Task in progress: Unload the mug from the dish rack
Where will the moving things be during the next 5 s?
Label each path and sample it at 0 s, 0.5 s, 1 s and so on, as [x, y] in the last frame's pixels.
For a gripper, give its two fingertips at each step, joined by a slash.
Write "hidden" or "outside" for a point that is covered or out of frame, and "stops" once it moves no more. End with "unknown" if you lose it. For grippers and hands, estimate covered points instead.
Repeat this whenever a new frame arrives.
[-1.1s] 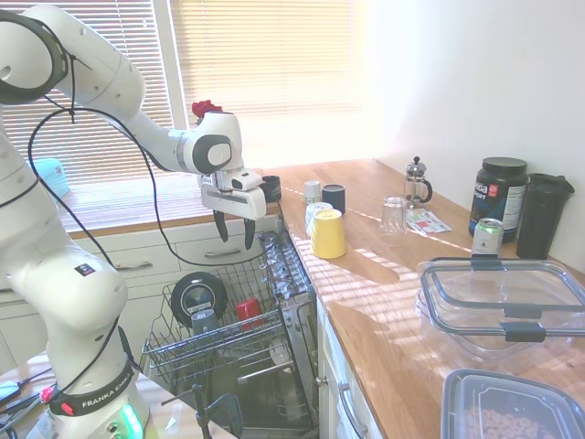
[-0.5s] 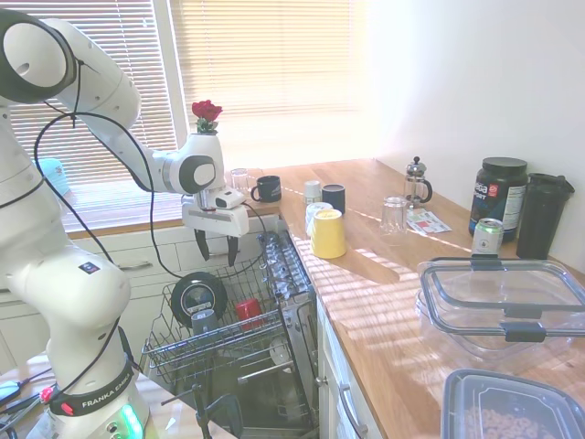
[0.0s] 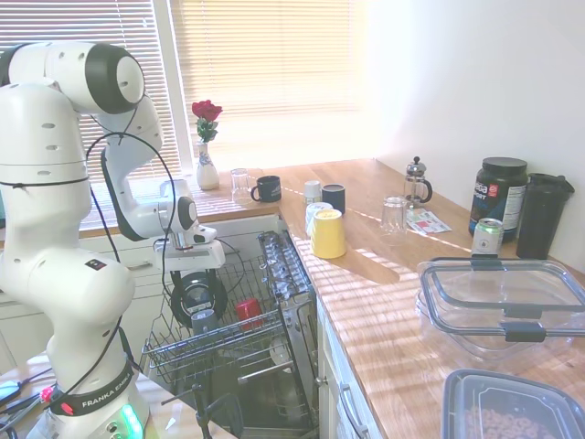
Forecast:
gray mug: [205, 324] [205, 324] [205, 324] [205, 324] [205, 323] [206, 321] [207, 320] [211, 303] [217, 274] [227, 247] [250, 223]
gripper: [213, 296]/[188, 298] [214, 317]/[189, 321] [222, 328]/[197, 334] [226, 336]/[201, 341] [220, 333]/[200, 337] [215, 336]/[206, 337] [211, 337]/[210, 337] [204, 321]/[203, 321] [202, 285]/[202, 285] [223, 261]/[223, 261] [246, 235]/[246, 234]

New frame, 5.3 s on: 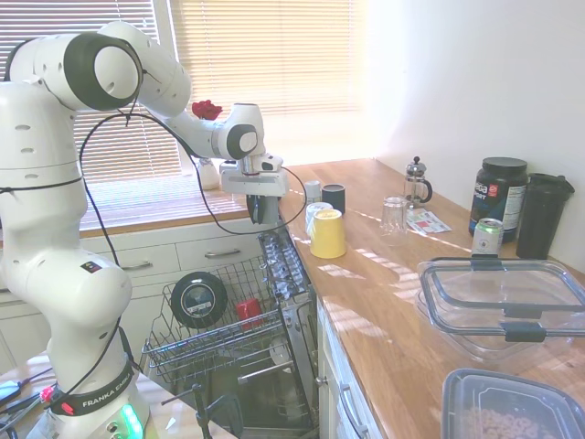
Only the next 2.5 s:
gray mug: [263, 209] [277, 211] [286, 207] [293, 209] [300, 209] [300, 209]
gripper: [259, 222]/[259, 222] [273, 222]/[273, 222] [283, 218]/[283, 218] [289, 220]/[289, 220] [296, 219]/[296, 219] [299, 220]/[295, 220]

